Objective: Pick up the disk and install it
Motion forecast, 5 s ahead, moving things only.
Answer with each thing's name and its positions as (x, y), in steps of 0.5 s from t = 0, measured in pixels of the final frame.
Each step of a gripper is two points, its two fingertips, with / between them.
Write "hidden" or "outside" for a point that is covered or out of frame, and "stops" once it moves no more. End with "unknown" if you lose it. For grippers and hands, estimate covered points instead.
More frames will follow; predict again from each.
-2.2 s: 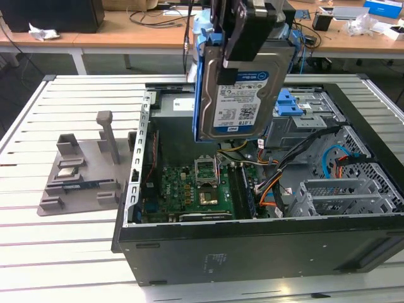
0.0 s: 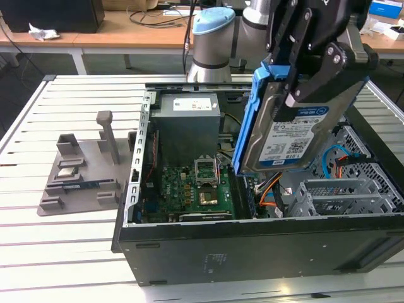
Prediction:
hard drive in blue caddy: (297, 121) (312, 127) (322, 132) (327, 134) (336, 136) (347, 137) (358, 139) (369, 141) (374, 141) (374, 141) (371, 143)
gripper: (280, 105)/(289, 121) (294, 110)/(304, 128) (309, 114)/(320, 132) (312, 116)/(323, 134) (332, 120)/(344, 137) (355, 120)/(367, 137) (369, 122)/(382, 138) (373, 122)/(385, 139) stops

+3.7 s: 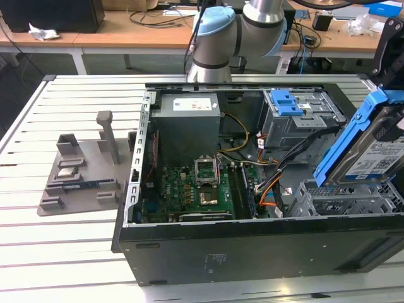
hard drive in blue caddy: (374, 141) (374, 141) (373, 142) (370, 144) (367, 146) (364, 149) (359, 154) (355, 159) (351, 166) (347, 173) (344, 179)
gripper: (373, 122)/(386, 139) (373, 122)/(386, 139) (373, 123)/(386, 139) (372, 125)/(384, 142) (366, 127)/(377, 144) (362, 131)/(373, 147) (358, 137)/(368, 153) (354, 142)/(364, 158) (350, 147)/(360, 163) (348, 151)/(357, 167) (345, 155)/(354, 171)

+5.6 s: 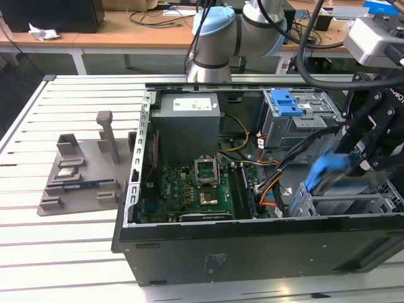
hard drive in blue caddy: (339, 187) (334, 196) (331, 202) stops
gripper: (344, 156)/(353, 172) (344, 154)/(354, 174) (346, 160)/(350, 169) (348, 164)/(348, 165) (348, 161)/(348, 162) (362, 160)/(362, 160) (363, 160)/(363, 160) (363, 160)/(363, 160) (361, 156)/(365, 163) (360, 151)/(368, 165) (362, 148)/(370, 161)

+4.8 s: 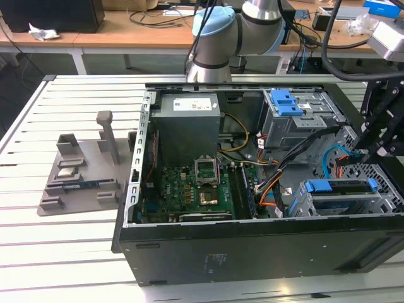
black power plug with orange wires: (350, 162) (350, 162) (350, 162) (350, 162) (350, 165) (350, 167) (349, 169) (349, 171) (349, 173) stops
gripper: (362, 149)/(370, 162) (360, 152)/(368, 164) (359, 155)/(367, 167) (359, 155)/(367, 168) (361, 160)/(363, 163) (364, 167)/(366, 170) (360, 171)/(362, 175) (359, 173)/(362, 177) (359, 175)/(361, 178) stops

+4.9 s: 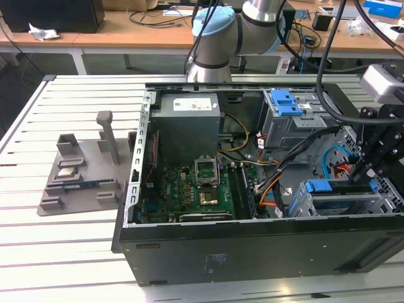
gripper: (358, 177)/(360, 180) (357, 177)/(360, 181) (357, 174)/(359, 177) (358, 175)/(360, 179) (358, 176)/(360, 179) (356, 178)/(358, 181) (356, 178)/(358, 182) (356, 175)/(360, 182) (366, 167)/(366, 167) (372, 159)/(372, 159) (372, 158)/(372, 159)

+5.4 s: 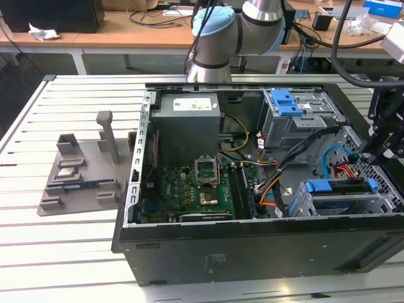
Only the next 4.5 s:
blue SATA data cable: (335, 157) (335, 157) (335, 157) (335, 157) (334, 160) (333, 163) (332, 164) stops
gripper: (368, 153)/(375, 163) (358, 150)/(365, 161) (353, 152)/(359, 162) (355, 156)/(357, 159) (353, 162)/(355, 165) (351, 168)/(353, 171) (350, 171)/(352, 174) (345, 178)/(347, 181) (344, 176)/(349, 183) (348, 170)/(353, 177)

